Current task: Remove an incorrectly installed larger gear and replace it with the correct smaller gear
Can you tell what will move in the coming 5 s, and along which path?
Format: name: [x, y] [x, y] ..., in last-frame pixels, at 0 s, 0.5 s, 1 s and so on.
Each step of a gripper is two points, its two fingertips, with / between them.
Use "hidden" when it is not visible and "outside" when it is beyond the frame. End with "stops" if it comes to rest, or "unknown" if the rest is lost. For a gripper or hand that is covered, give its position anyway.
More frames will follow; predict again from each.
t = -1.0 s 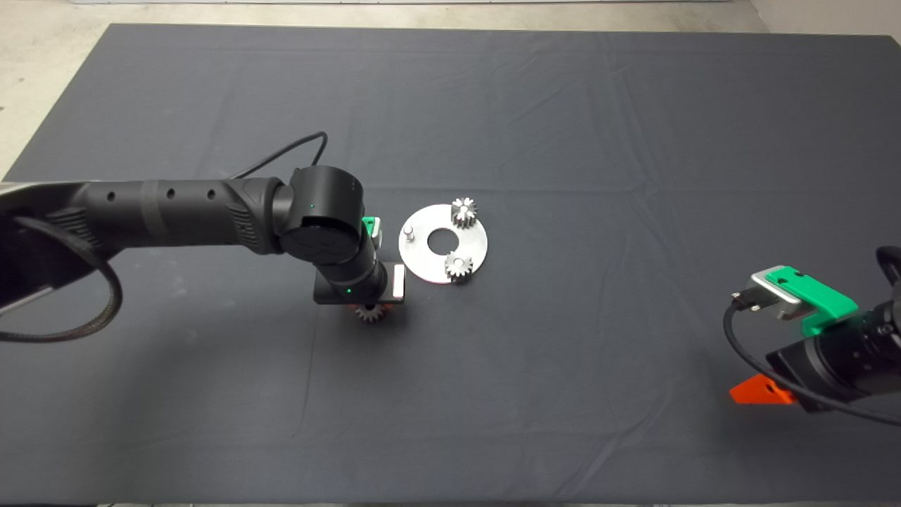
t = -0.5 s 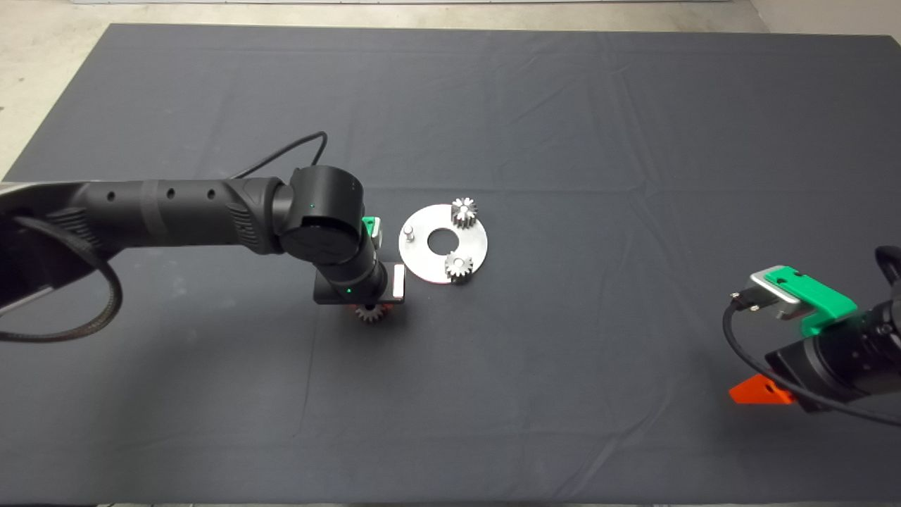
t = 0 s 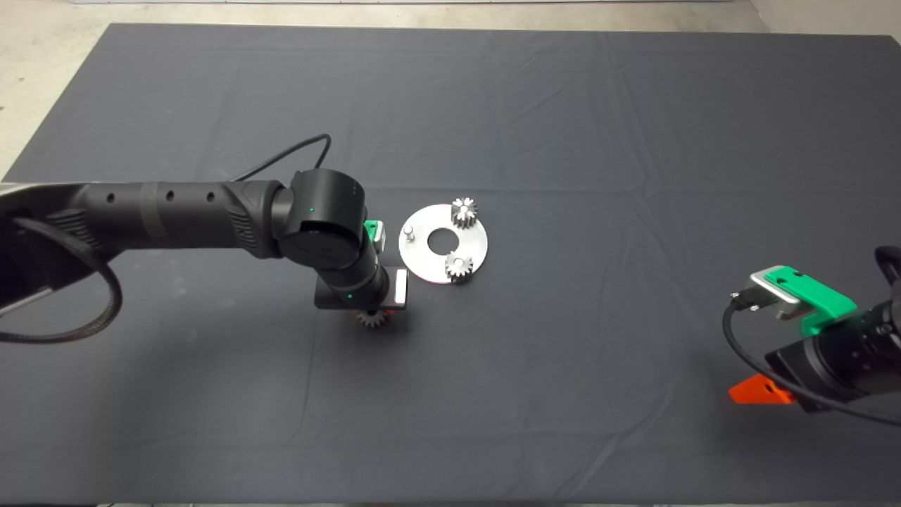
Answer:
small silver gear: [373, 313] [393, 292] [397, 254] [415, 225] [412, 215] [418, 212] [413, 211] [405, 211] [399, 211] [404, 216] [408, 221]
left gripper: [359, 310]/[389, 310] [377, 288]/[410, 288] [380, 249]/[415, 251] [400, 216]/[432, 222] [398, 207]/[429, 213] [404, 203]/[435, 210] [399, 204]/[429, 211] [391, 205]/[421, 212] [386, 205]/[415, 212] [390, 208]/[420, 215] [395, 212]/[425, 220]

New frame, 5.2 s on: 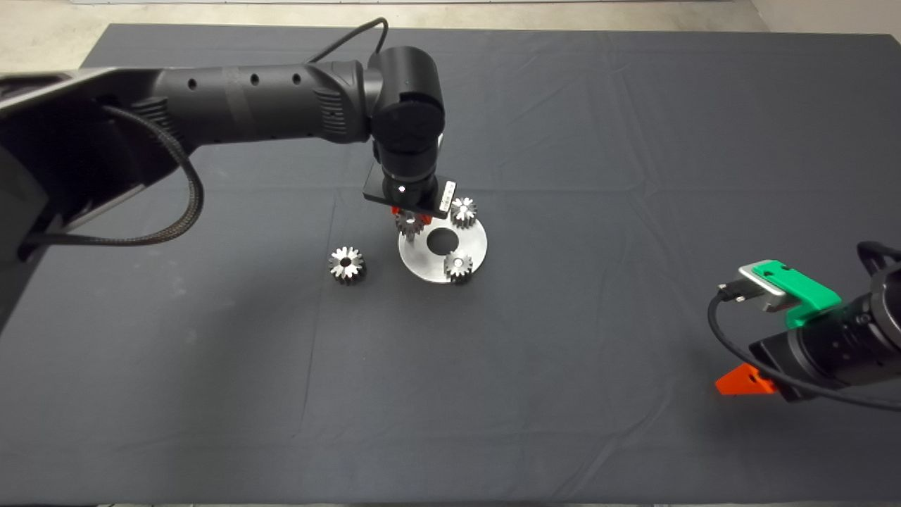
left gripper: [396, 214]/[425, 223] [380, 218]/[409, 225] [384, 219]/[414, 225] [390, 219]/[420, 225] [393, 220]/[422, 226] [393, 220]/[422, 227] [393, 221]/[422, 228] [389, 227]/[425, 235] [389, 218]/[430, 228] [366, 210]/[410, 222] [333, 248]/[369, 260]
right gripper: [715, 386]/[719, 382] [715, 386]/[719, 382] [714, 386]/[718, 382] [713, 386]/[717, 382] [712, 386]/[717, 382] [712, 386]/[717, 382] [712, 386]/[717, 382] [712, 386]/[717, 382] [714, 376]/[718, 372] [736, 329]/[742, 323] [759, 294]/[767, 286]

